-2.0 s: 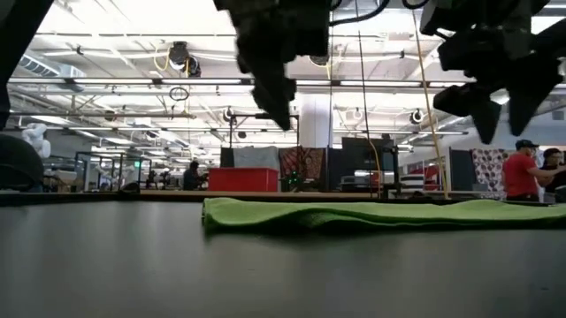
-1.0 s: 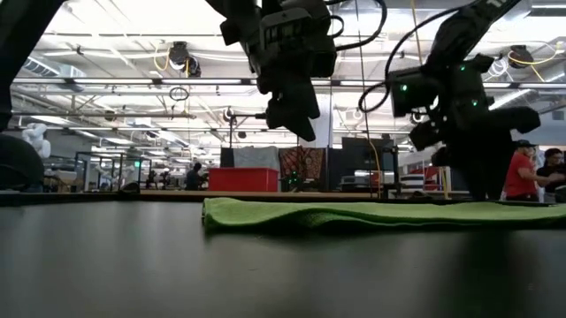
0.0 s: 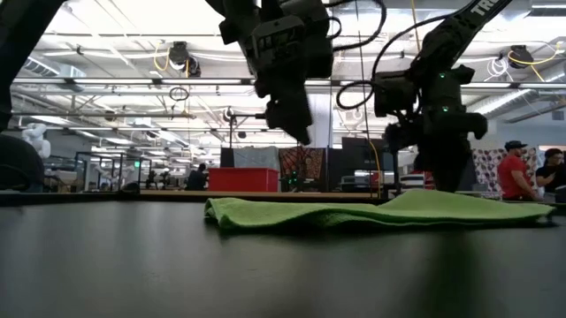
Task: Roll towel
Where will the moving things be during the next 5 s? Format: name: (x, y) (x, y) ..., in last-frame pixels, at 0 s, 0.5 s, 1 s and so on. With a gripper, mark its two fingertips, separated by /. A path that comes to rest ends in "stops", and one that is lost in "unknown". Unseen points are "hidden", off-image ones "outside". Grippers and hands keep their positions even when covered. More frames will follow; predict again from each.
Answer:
green towel: (375, 212) (356, 208) (338, 210) (327, 211) (317, 212) (315, 213) (315, 213) (314, 213) (313, 214) (314, 213) (326, 209)
left gripper: (306, 145)/(310, 142) (275, 163)/(279, 160) (299, 163)/(303, 160) (258, 196)/(264, 193) (283, 201)/(288, 194) (333, 118)/(323, 163) (345, 94)/(338, 132) (340, 95)/(335, 130) (339, 79)/(334, 115) (350, 30)/(346, 70) (355, 17)/(350, 56)
right gripper: (448, 194)/(444, 193) (409, 171)/(405, 169) (382, 144)/(378, 141) (430, 183)/(425, 180) (387, 187)/(382, 183) (392, 184)/(385, 180) (437, 201)/(426, 197) (442, 203)/(434, 200) (440, 200)/(434, 197) (442, 193)/(437, 191) (442, 178)/(439, 176)

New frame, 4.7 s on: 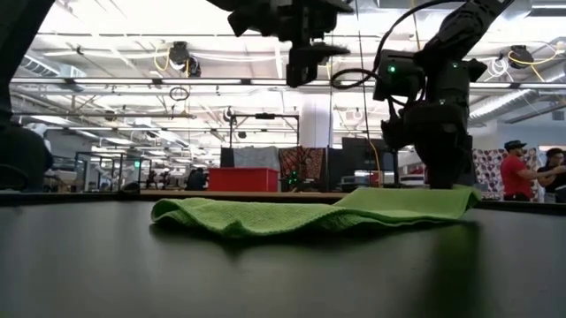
green towel: (315, 213) (334, 206) (353, 200) (370, 189) (385, 172) (397, 159) (401, 160) (400, 155) (402, 148) (376, 134) (337, 110)
left gripper: (354, 11)/(350, 52) (356, 21)/(350, 59) (358, 31)/(350, 66) (360, 38)/(351, 69) (363, 39)/(357, 66) (367, 45)/(362, 65) (381, 57)/(377, 75) (391, 48)/(385, 66) (390, 40)/(386, 49) (368, 25)/(365, 28) (325, 7)/(322, 9)
right gripper: (443, 191)/(438, 189) (442, 170)/(440, 167) (440, 149)/(443, 144) (436, 123)/(442, 117) (428, 87)/(434, 82) (422, 58)/(428, 53) (422, 60)/(428, 56) (419, 52)/(425, 48) (426, 41)/(432, 37) (403, 31)/(410, 27) (367, 25)/(374, 21)

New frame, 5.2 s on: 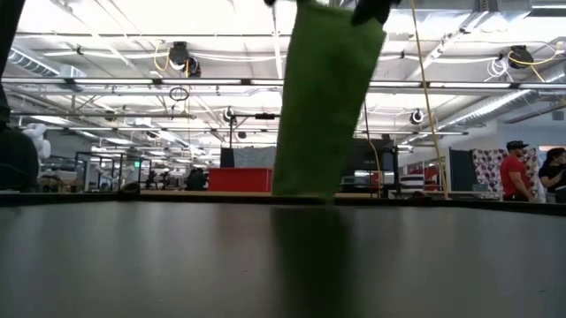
green towel: (324, 99) (341, 131) (353, 141) (334, 163) (321, 185) (311, 207) (305, 220) (307, 221) (311, 222) (321, 226) (334, 229)
left gripper: (305, 1)/(302, 3) (301, 47)/(298, 49) (293, 68)/(290, 70) (267, 62)/(270, 60) (278, 110)/(284, 106) (299, 173)/(306, 167) (316, 200)/(324, 194) (306, 224)/(318, 210) (308, 224)/(326, 217) (318, 223)/(334, 218) (330, 224)/(341, 219)
right gripper: (355, 25)/(362, 20) (374, 72)/(373, 65) (388, 88)/(385, 79) (467, 132)/(426, 154) (460, 140)/(417, 165) (428, 137)/(394, 156) (400, 178)/(383, 183) (376, 207)/(369, 204) (397, 226)/(386, 218) (446, 233)/(414, 221) (499, 238)/(441, 221)

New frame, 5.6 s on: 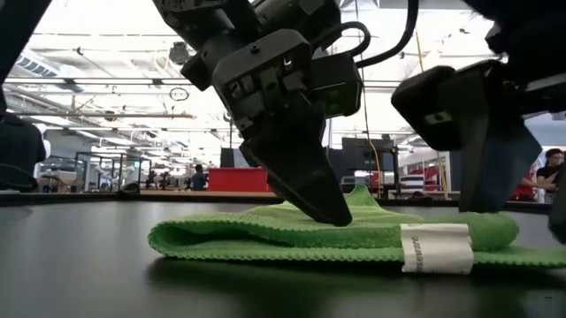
green towel: (349, 234) (354, 231) (351, 231) (356, 230) (365, 233) (371, 236) (372, 234) (378, 231) (386, 231) (393, 230) (403, 226)
left gripper: (343, 225)/(349, 220) (348, 223)/(355, 218) (348, 223)/(355, 218) (350, 163)/(351, 174) (254, 131)/(298, 155) (143, 185)/(236, 181) (153, 260)/(238, 205) (193, 259)/(252, 201) (197, 259)/(240, 214) (201, 258)/(228, 227) (206, 239)/(222, 222)
right gripper: (562, 244)/(474, 221) (564, 240)/(469, 221) (523, 246)/(487, 230) (534, 244)/(511, 227) (555, 250)/(544, 233) (564, 258)/(564, 240) (564, 258)/(564, 240) (564, 258)/(564, 241) (564, 259)/(564, 242) (564, 260)/(564, 242) (564, 248)/(564, 231)

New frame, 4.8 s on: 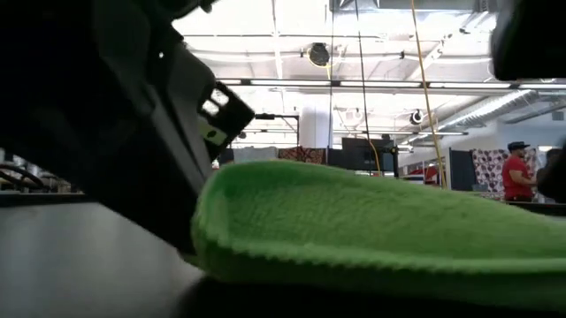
green towel: (398, 230) (406, 229) (403, 230) (413, 230) (420, 222) (422, 216) (409, 220) (376, 213) (340, 207) (349, 207) (358, 210)
left gripper: (203, 258)/(221, 235) (220, 240)/(231, 224) (222, 215)/(233, 202) (255, 192)/(265, 181) (294, 188)/(302, 178) (321, 194)/(329, 187) (312, 216)/(319, 210) (302, 214)/(308, 208) (298, 198)/(302, 192) (299, 193)/(303, 188) (281, 196)/(287, 190)
right gripper: (564, 261)/(564, 243) (564, 251)/(564, 233) (564, 259)/(564, 238) (564, 222)/(564, 214) (487, 192)/(482, 189) (406, 178)/(396, 175) (379, 201)/(372, 196) (347, 204)/(342, 200) (347, 182)/(337, 183) (381, 116)/(351, 130) (454, 116)/(413, 125)

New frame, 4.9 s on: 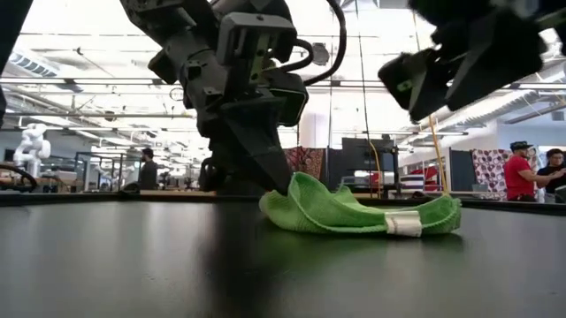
green towel: (359, 210) (356, 211) (353, 213) (350, 214) (351, 215) (352, 215) (351, 217) (357, 208) (371, 203) (380, 206) (380, 201)
left gripper: (287, 195)/(292, 189) (261, 199)/(266, 193) (235, 203)/(241, 197) (209, 208)/(216, 201) (216, 225)/(236, 205) (223, 242)/(256, 209) (242, 245)/(265, 218) (258, 225)/(272, 208) (268, 207)/(278, 195) (276, 196)/(286, 187) (284, 172)/(293, 166)
right gripper: (453, 111)/(413, 122) (460, 133)/(412, 139) (468, 154)/(411, 157) (475, 175)/(410, 174) (486, 206)/(419, 192) (497, 237)/(428, 210) (471, 244)/(440, 221) (482, 223)/(467, 204) (510, 208)/(493, 190) (509, 215)/(495, 199) (497, 206)/(487, 194)

